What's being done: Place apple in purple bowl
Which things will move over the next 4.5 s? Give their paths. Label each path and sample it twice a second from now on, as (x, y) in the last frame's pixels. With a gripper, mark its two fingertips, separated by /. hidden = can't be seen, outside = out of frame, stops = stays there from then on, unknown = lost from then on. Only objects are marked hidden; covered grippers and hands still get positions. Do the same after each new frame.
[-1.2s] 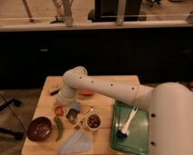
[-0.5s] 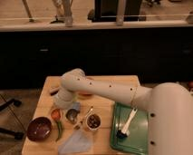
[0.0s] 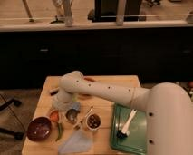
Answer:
red apple: (55, 116) (53, 118) (50, 118) (46, 118) (43, 119) (39, 121) (37, 122) (38, 124) (39, 124) (40, 124)
robot's right gripper: (53, 119)/(52, 118) (52, 121)/(49, 120) (51, 120)/(49, 120) (45, 121)/(43, 120) (40, 121)/(38, 120) (36, 123)/(35, 123) (35, 124)/(34, 124) (39, 127)/(33, 125) (46, 129)/(27, 122) (50, 129)/(27, 120)

